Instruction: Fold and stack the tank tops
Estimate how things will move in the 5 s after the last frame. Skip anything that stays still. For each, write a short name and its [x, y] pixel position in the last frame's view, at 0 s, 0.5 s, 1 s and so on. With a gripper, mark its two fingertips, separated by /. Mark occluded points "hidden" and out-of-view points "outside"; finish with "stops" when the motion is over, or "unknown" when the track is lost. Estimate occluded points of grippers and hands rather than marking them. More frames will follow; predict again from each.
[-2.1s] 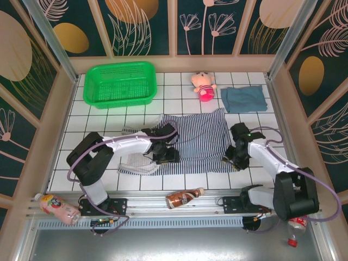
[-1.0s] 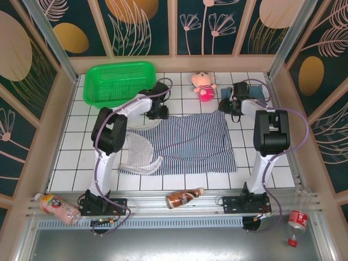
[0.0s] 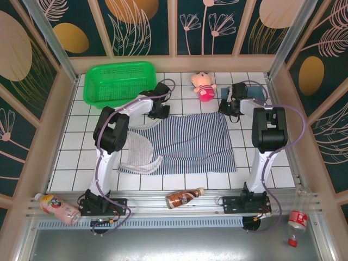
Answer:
striped tank top: [181, 144] [181, 143] [181, 145] [181, 150] stops
robot's left gripper: [162, 116]/[162, 116] [161, 115]/[162, 115] [162, 124]/[162, 124] [160, 135]/[160, 135] [160, 143]/[163, 143] [159, 127]/[167, 129] [145, 137]/[153, 137] [135, 130]/[143, 130] [132, 128]/[138, 128] [127, 134]/[133, 135] [128, 126]/[136, 126]
robot's right gripper: [221, 110]/[221, 110] [223, 107]/[224, 107] [223, 119]/[223, 119] [227, 134]/[227, 134] [228, 139]/[229, 140] [226, 126]/[231, 129] [219, 139]/[224, 142] [219, 139]/[224, 142] [220, 139]/[225, 142] [221, 139]/[226, 142] [222, 128]/[227, 129]

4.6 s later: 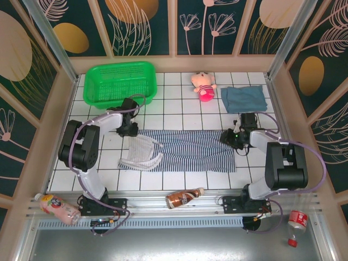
striped tank top: [180, 151] [182, 151] [183, 151] [186, 150] [190, 145] [195, 140] [193, 138] [191, 136] [191, 136] [191, 132] [189, 128]
robot's left gripper: [127, 133]/[132, 134] [131, 126]/[140, 125] [145, 142]/[151, 141] [158, 126]/[163, 127] [176, 109]/[182, 111] [182, 102]/[187, 105] [187, 99]/[193, 103] [187, 89]/[197, 93] [176, 93]/[187, 98] [157, 113]/[169, 117] [155, 112]/[168, 116]
robot's right gripper: [222, 140]/[226, 142] [220, 126]/[225, 126] [214, 144]/[218, 141] [219, 153]/[224, 150] [219, 160]/[223, 155] [209, 161]/[212, 155] [209, 166]/[212, 157] [208, 176]/[209, 164] [205, 174]/[205, 169] [212, 173]/[212, 172] [206, 136]/[206, 135]

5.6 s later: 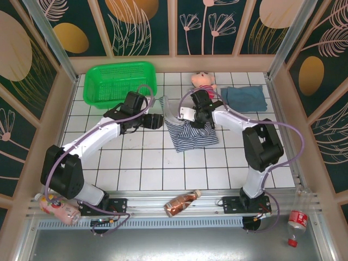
striped tank top: [188, 123] [188, 123] [188, 123] [188, 123] [187, 121] [186, 120] [186, 119] [186, 119] [186, 121] [184, 129] [181, 130]
robot's left gripper: [148, 118]/[161, 120] [154, 130]/[166, 131] [178, 127]/[189, 131] [185, 125]/[193, 130] [182, 127]/[184, 128] [173, 118]/[175, 119] [163, 115]/[170, 119] [158, 111]/[169, 115] [176, 131]/[183, 131] [166, 140]/[174, 142] [154, 149]/[164, 150]
robot's right gripper: [193, 121]/[193, 120] [188, 116]/[191, 110] [203, 122]/[209, 115] [202, 131]/[208, 123] [203, 120]/[205, 118] [201, 114]/[203, 113] [203, 106]/[210, 103] [205, 115]/[213, 110] [202, 136]/[207, 130] [195, 153]/[198, 146] [195, 169]/[198, 158]

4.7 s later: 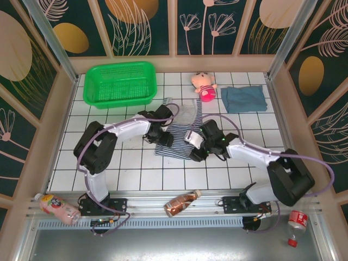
striped tank top: [181, 130] [182, 130] [182, 130] [182, 129] [182, 131] [182, 136] [185, 136] [188, 132] [191, 128] [192, 126] [192, 126]
robot's left gripper: [159, 141]/[169, 144] [155, 152]/[165, 151] [155, 155]/[162, 154] [159, 153]/[162, 152] [158, 154]/[161, 154] [156, 154]/[159, 153] [164, 134]/[167, 134] [174, 112]/[178, 112] [180, 106]/[183, 106] [178, 107]/[184, 107] [175, 113]/[183, 114]
robot's right gripper: [191, 155]/[194, 147] [196, 167]/[199, 156] [195, 161]/[198, 151] [193, 164]/[195, 153] [192, 157]/[192, 156] [185, 161]/[185, 160] [190, 151]/[190, 151] [202, 131]/[203, 131] [210, 126]/[211, 126] [213, 119]/[217, 117] [206, 114]/[212, 112]

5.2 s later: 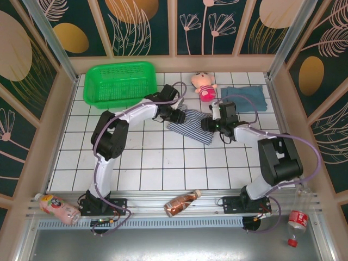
striped tank top: [192, 126] [190, 123] [190, 123] [188, 124] [197, 124] [214, 115] [225, 106] [233, 102] [240, 97] [243, 97] [247, 99]
robot's left gripper: [175, 118]/[182, 120] [170, 117]/[177, 119] [170, 118]/[177, 120] [169, 119]/[177, 121] [170, 117]/[179, 119] [175, 109]/[184, 109] [174, 112]/[185, 111] [174, 114]/[185, 112] [175, 116]/[186, 115] [175, 120]/[186, 119] [170, 120]/[182, 119]
robot's right gripper: [203, 123]/[209, 122] [204, 122]/[212, 123] [205, 125]/[215, 130] [199, 125]/[206, 128] [210, 125]/[211, 126] [229, 109]/[230, 108] [238, 93]/[239, 92] [246, 89]/[247, 89] [252, 84]/[253, 83] [258, 84]/[261, 83] [263, 88]/[273, 86]

